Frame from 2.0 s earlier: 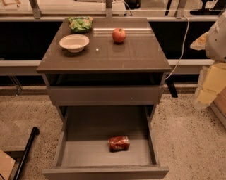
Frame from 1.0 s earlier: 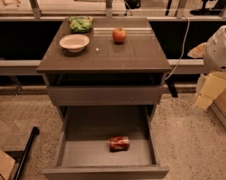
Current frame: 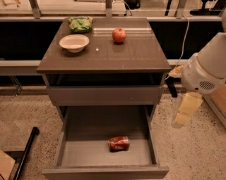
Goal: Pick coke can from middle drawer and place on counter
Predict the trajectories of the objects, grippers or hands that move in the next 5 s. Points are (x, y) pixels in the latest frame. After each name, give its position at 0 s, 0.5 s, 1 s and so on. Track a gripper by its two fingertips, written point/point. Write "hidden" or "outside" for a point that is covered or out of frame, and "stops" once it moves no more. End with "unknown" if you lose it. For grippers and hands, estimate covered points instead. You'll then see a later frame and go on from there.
robot gripper with yellow fingers: (176, 126)/(169, 74) (160, 132)/(157, 85) (151, 132)/(150, 90) (139, 138)/(139, 96) (126, 142)/(128, 103) (122, 143)/(125, 107) (122, 146)/(124, 110) (122, 152)/(125, 118) (121, 155)/(127, 123) (119, 156)/(126, 128) (116, 157)/(124, 131)

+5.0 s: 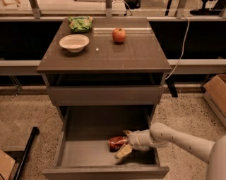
red coke can: (119, 143) (116, 145) (114, 147) (119, 141) (129, 129) (141, 101) (147, 75) (150, 46) (148, 38) (144, 38) (141, 43)
robot gripper with yellow fingers: (116, 157)/(124, 131) (114, 155)/(120, 136) (113, 152)/(117, 140) (118, 147)/(122, 134) (128, 135)/(132, 122) (142, 107)/(145, 93) (149, 81)/(151, 66) (151, 53)/(154, 39) (148, 44)/(153, 30) (144, 45)/(149, 31) (138, 45)/(147, 31)

